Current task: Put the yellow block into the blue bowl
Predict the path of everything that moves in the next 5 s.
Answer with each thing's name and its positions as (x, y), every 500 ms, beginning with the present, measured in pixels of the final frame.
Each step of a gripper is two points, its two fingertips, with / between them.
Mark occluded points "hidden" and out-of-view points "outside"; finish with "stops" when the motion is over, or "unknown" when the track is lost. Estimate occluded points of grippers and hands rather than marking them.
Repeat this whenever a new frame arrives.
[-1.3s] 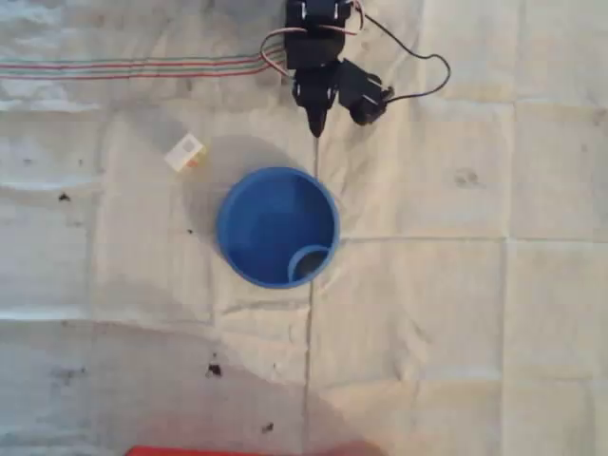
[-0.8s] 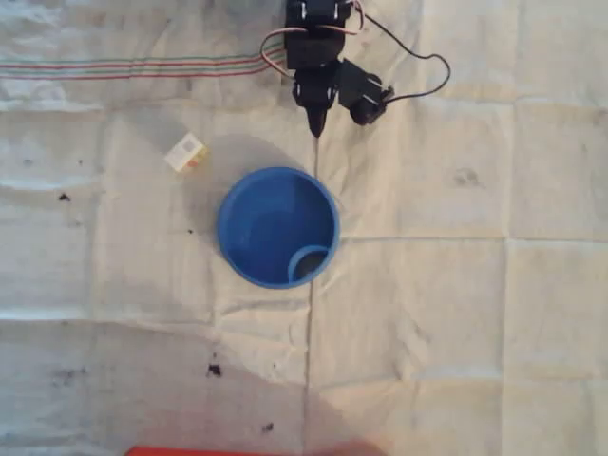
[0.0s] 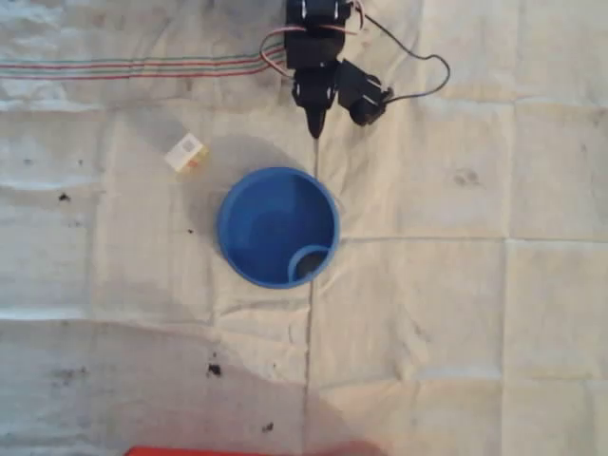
yellow and white block: (188, 155) (188, 155) (188, 155) (188, 155) (188, 155) (188, 155) (188, 155) (189, 158) (191, 166) (193, 174) (258, 208)
gripper: (317, 136)/(317, 136) (317, 136)/(317, 136) (276, 151)/(276, 151) (232, 143)/(249, 155) (187, 113)/(220, 145) (160, 124)/(190, 156) (158, 134)/(187, 165) (173, 142)/(203, 171) (180, 149)/(186, 154) (187, 163)/(193, 169) (252, 194)/(258, 199)

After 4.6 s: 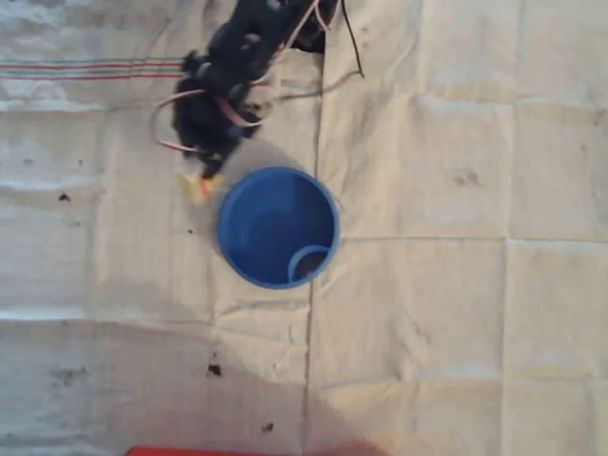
yellow and white block: (200, 182) (261, 207) (272, 211) (272, 240) (273, 255) stops
gripper: (194, 168)/(200, 174) (261, 197)/(268, 202) (266, 201)/(272, 206) (266, 208)/(295, 231) (274, 163)/(281, 170) (283, 130)/(283, 130) (314, 125)/(314, 125) (326, 130)/(326, 130) (331, 128)/(331, 128) (329, 124)/(329, 124) (328, 122)/(328, 122)

